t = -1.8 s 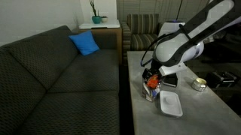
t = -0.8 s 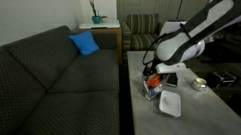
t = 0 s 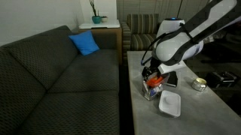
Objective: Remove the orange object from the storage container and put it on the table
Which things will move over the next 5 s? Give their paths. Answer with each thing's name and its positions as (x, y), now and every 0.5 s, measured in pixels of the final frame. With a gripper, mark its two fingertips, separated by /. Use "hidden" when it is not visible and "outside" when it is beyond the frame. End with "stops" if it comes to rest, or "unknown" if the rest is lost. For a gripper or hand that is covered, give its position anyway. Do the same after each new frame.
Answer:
orange object: (155, 81) (156, 81) (154, 82) (153, 84) (152, 84) (152, 84) (152, 81) (153, 76) (154, 73) (155, 70) (154, 75)
gripper: (157, 77)/(146, 81) (155, 75)/(148, 82) (154, 78)/(153, 88) (152, 79)/(156, 90) (151, 83)/(155, 88) (152, 84)/(154, 86) (154, 81)/(155, 83) (154, 75)/(156, 78) (155, 70)/(157, 73) (157, 68)/(158, 70) (156, 66)/(158, 69)

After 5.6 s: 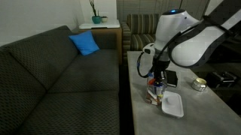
orange object: (154, 81) (153, 81) (153, 82) (153, 82) (152, 83) (152, 83) (152, 83) (151, 81) (151, 75) (152, 67) (161, 69)
clear storage container: (156, 89) (156, 88) (156, 87) (156, 87) (156, 87) (156, 86) (155, 86) (154, 85) (153, 83) (152, 81) (152, 81)
gripper: (155, 80)/(156, 83) (156, 79)/(157, 82) (154, 73)/(156, 79) (154, 74)/(155, 78) (152, 74)/(153, 83) (151, 75)/(151, 86) (151, 79)/(151, 85) (150, 79)/(150, 81) (149, 73)/(149, 75) (149, 67)/(149, 69) (155, 64)/(154, 66)

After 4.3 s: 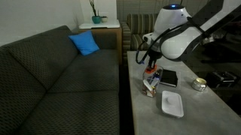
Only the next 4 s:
orange object: (151, 69) (154, 64) (178, 82) (204, 100) (206, 104) (193, 101) (188, 99) stops
gripper: (149, 69)/(149, 70) (151, 64)/(151, 66) (167, 71)/(167, 73) (200, 100)/(202, 103) (202, 102)/(203, 104) (188, 100)/(187, 102) (183, 98)/(182, 100) (182, 95)/(181, 102) (185, 86)/(183, 99)

